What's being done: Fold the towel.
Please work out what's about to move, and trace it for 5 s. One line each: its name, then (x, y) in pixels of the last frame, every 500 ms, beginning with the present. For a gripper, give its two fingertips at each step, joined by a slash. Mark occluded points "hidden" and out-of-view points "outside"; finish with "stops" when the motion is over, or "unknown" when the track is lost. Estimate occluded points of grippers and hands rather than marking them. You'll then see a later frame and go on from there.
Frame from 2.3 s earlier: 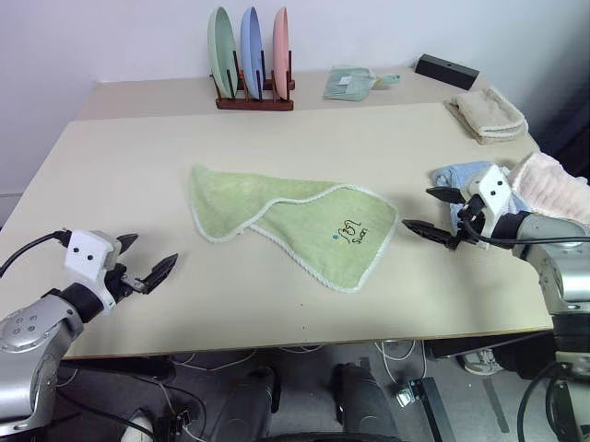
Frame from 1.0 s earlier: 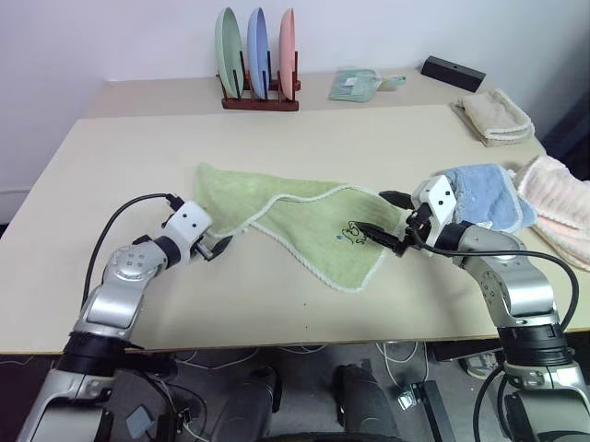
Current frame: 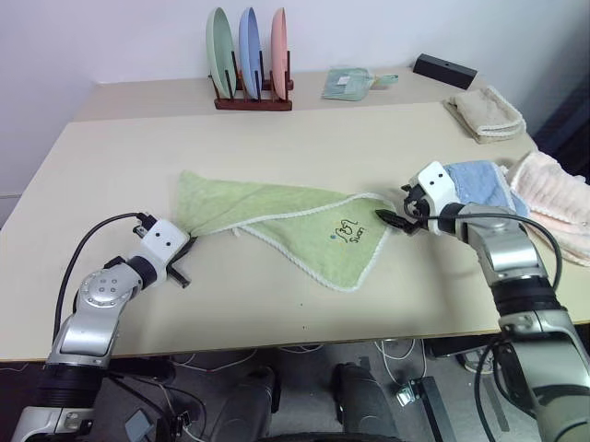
green towel: (293, 222) (295, 219) (263, 137) (250, 120) (264, 181) (274, 230) (274, 230) (274, 230) (274, 230) (274, 230) (305, 228)
left gripper: (194, 236)/(196, 238) (189, 229)/(192, 232) (136, 126)/(140, 129) (116, 101)/(121, 104) (138, 170)/(142, 173) (158, 225)/(162, 228) (140, 215)/(168, 225) (118, 210)/(154, 214) (228, 220)/(257, 240) (287, 229)/(311, 257) (287, 232)/(311, 260)
right gripper: (376, 210)/(375, 212) (376, 196)/(376, 199) (394, 101)/(393, 105) (398, 82)/(396, 88) (389, 149)/(387, 156) (381, 202)/(378, 209) (383, 185)/(369, 211) (397, 185)/(374, 213) (380, 231)/(371, 241) (378, 236)/(375, 238) (419, 214)/(417, 217)

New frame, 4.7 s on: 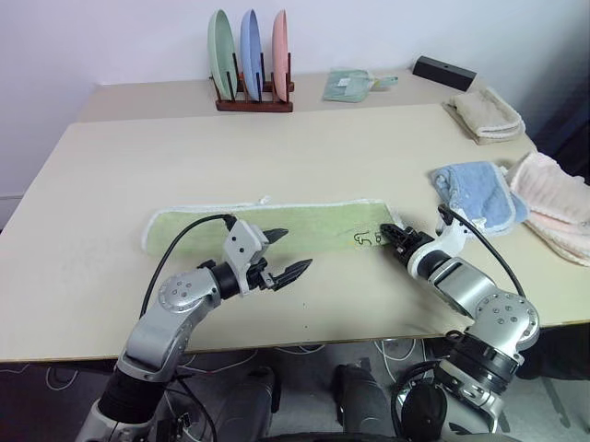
green towel: (274, 229) (326, 227) (300, 232) (295, 232) (295, 232) (295, 232) (295, 232) (295, 232) (217, 227) (254, 228) (254, 232)
left gripper: (289, 231)/(313, 259) (287, 233)/(311, 262) (281, 240)/(306, 267) (274, 241)/(300, 267) (256, 248)/(285, 269) (234, 262)/(267, 273) (219, 257)/(228, 251) (219, 240)/(223, 238) (124, 202)/(128, 200) (272, 234)/(275, 235) (270, 238)/(291, 250)
right gripper: (383, 224)/(380, 227) (443, 207)/(442, 210) (341, 235)/(339, 238) (328, 221)/(315, 242) (336, 193)/(323, 212) (334, 196)/(323, 213) (306, 196)/(295, 242) (295, 202)/(283, 251) (301, 208)/(289, 257) (303, 209)/(292, 256) (307, 214)/(296, 260)

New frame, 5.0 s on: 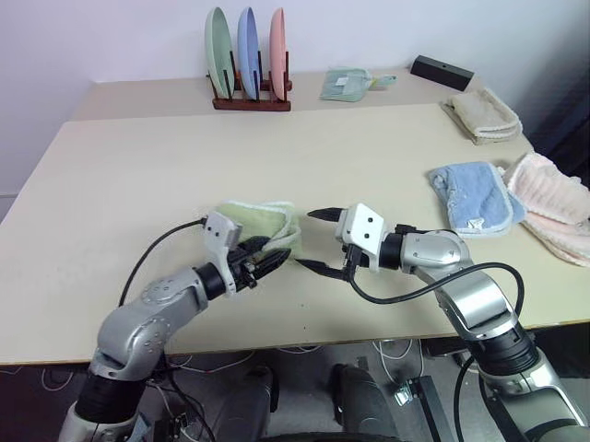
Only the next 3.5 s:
green towel: (254, 232) (255, 235) (255, 238) (253, 237) (240, 219) (225, 197) (125, 218) (41, 255)
left gripper: (270, 238)/(291, 250) (254, 235)/(266, 240) (242, 232)/(245, 233) (168, 221)/(198, 218) (187, 216)/(207, 213) (205, 200)/(208, 199) (107, 220)/(111, 220) (20, 261)/(25, 260)
right gripper: (307, 214)/(296, 260) (285, 227)/(280, 249) (269, 238)/(268, 241) (295, 194)/(276, 238) (291, 208)/(277, 254) (293, 215)/(279, 263) (294, 218)/(282, 265) (292, 221)/(282, 268)

